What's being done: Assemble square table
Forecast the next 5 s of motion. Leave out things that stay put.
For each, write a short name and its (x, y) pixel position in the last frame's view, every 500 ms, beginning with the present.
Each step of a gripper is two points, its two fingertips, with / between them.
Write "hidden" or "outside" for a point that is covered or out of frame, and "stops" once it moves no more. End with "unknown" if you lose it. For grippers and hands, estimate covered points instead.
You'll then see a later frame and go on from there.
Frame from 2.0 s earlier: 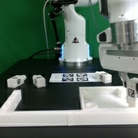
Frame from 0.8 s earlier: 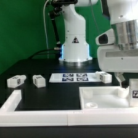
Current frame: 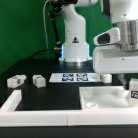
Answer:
gripper: (130, 90)/outside (130, 89)/outside outside (134, 87)/outside (128, 88)/outside (129, 90)/outside (131, 91)/outside (135, 90)/outside outside outside outside

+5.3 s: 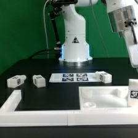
gripper: outside (137, 66)/outside (135, 64)/outside (128, 69)/outside (126, 72)/outside (123, 72)/outside (113, 75)/(129, 71) (108, 77)/(122, 72) (106, 75)/(120, 71) (102, 75)/(116, 71) (101, 77)/(116, 72)

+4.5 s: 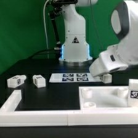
white table leg: (104, 77) (104, 77) (104, 77) (105, 77) (105, 77) (107, 61) (106, 54) (88, 44) (88, 51) (71, 56) (65, 60)
gripper: (102, 75)/(116, 71) (101, 77)/(116, 72) (101, 80)/(115, 76) (105, 79)/(111, 77) (105, 79)/(111, 77) (106, 57)/(114, 56) (105, 55)/(112, 53) (85, 40)/(94, 38) (83, 44)/(93, 42) (67, 48)/(79, 49) (60, 50)/(72, 52)

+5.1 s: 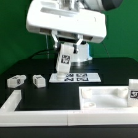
white table leg: (64, 61) (104, 64) (102, 64) (88, 80) (88, 86) (89, 88) (90, 91) (91, 93) stops
gripper: (62, 55)/(74, 56) (98, 52)/(109, 51) (93, 56)/(105, 56) (83, 75)/(93, 73) (80, 77)/(91, 75) (82, 80)/(93, 78) (85, 85)/(96, 83) (84, 86)/(97, 84) (78, 86)/(103, 83) (77, 82)/(102, 77) (80, 85)/(106, 78)

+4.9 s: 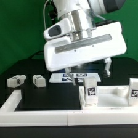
white table leg: (91, 93) (91, 93) (91, 93) (91, 93) (88, 93) (88, 93) (90, 93) (90, 94) stops
gripper: (77, 84)/(103, 78) (83, 90)/(108, 83) (81, 91)/(106, 84) (76, 93)/(101, 89) (77, 93)/(94, 90) (84, 92)/(94, 91) (88, 92)/(94, 94) (89, 91)/(96, 94) (84, 89)/(106, 89) (78, 92)/(103, 89) (85, 91)/(96, 90)

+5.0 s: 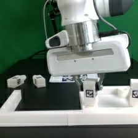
gripper: (85, 91)/(96, 90) (89, 90)/(94, 92) (90, 90)/(95, 93) (81, 91)/(101, 92) (79, 89)/(106, 86) (85, 88)/(97, 88) (87, 87)/(93, 89) (90, 87)/(92, 90) (87, 86)/(103, 90) (80, 89)/(105, 88) (83, 92)/(101, 90)

